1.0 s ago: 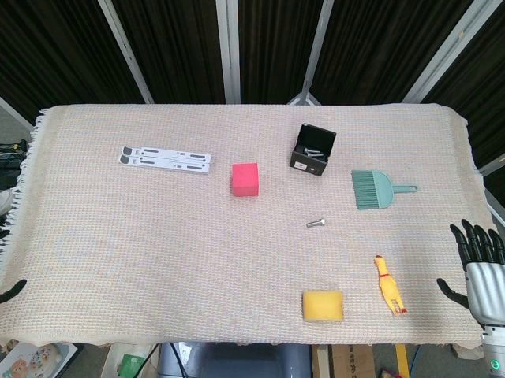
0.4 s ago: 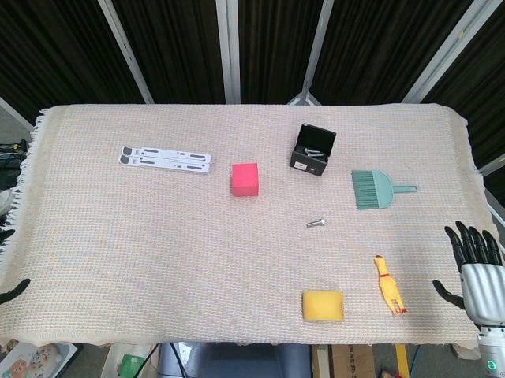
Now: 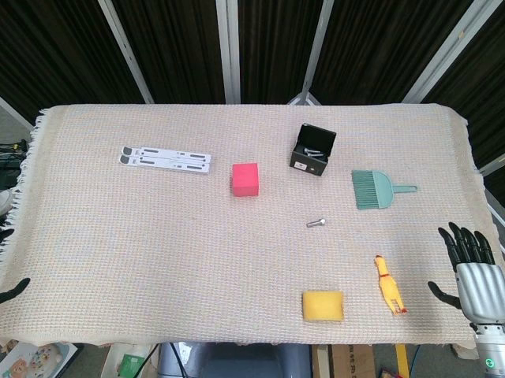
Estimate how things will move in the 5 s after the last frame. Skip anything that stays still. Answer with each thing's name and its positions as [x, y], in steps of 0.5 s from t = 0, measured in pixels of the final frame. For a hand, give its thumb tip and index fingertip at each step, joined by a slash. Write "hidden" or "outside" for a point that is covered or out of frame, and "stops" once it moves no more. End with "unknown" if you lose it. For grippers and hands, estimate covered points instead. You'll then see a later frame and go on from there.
right robot hand: [429, 283]/[440, 229] [402, 269]/[402, 224] [351, 236]/[343, 206] [328, 228]/[324, 211] [322, 228]/[318, 214] [318, 229]/[314, 216] [317, 228]/[314, 217] [313, 228]/[311, 219] stops

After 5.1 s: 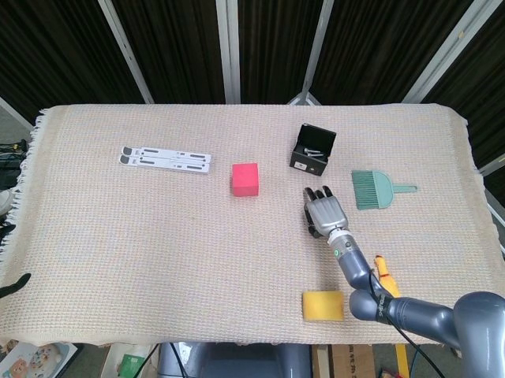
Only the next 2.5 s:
right robot hand: [310, 228]/[310, 222] [306, 228]/[306, 221] [307, 227]/[308, 221] [308, 227]/[311, 221] [312, 235]/[304, 201] [348, 216]/[345, 167]

